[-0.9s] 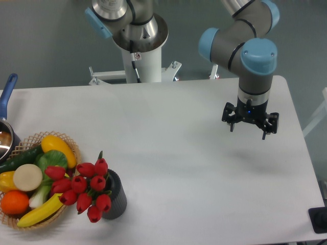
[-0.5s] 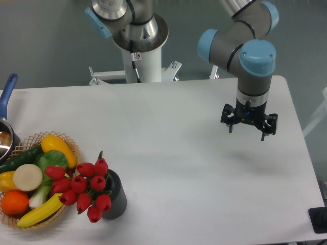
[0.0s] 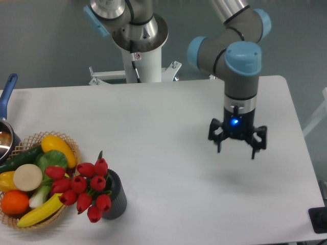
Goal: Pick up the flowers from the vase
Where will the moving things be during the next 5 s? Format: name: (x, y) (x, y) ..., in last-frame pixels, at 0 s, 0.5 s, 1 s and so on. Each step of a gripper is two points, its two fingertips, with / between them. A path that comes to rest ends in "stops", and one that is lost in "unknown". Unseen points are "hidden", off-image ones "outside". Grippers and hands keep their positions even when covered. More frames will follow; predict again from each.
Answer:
bouquet of red tulips: (86, 188) (86, 188) (86, 188) (86, 188) (86, 188) (86, 188) (84, 187) (87, 186) (92, 181) (96, 175) (100, 166)
gripper: (252, 155)/(221, 149) (214, 181)/(184, 170) (171, 185)/(142, 170) (137, 183)/(110, 162) (115, 183)/(90, 161) (108, 194)/(85, 170) (98, 191)/(91, 183) (98, 185)/(98, 185) (100, 180)/(100, 180) (104, 178)/(104, 178) (107, 171)/(107, 171)

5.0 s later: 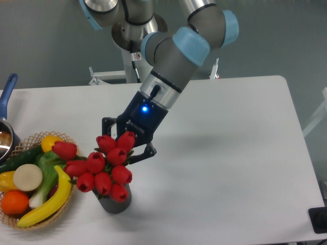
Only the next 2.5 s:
bouquet of red tulips: (100, 166) (128, 152) (168, 140) (224, 139) (257, 147) (261, 153)
gripper: (107, 171)/(107, 171) (116, 159)/(115, 158) (159, 151)/(157, 150) (225, 151)/(224, 151) (258, 151)/(257, 150) (257, 154)/(251, 154)

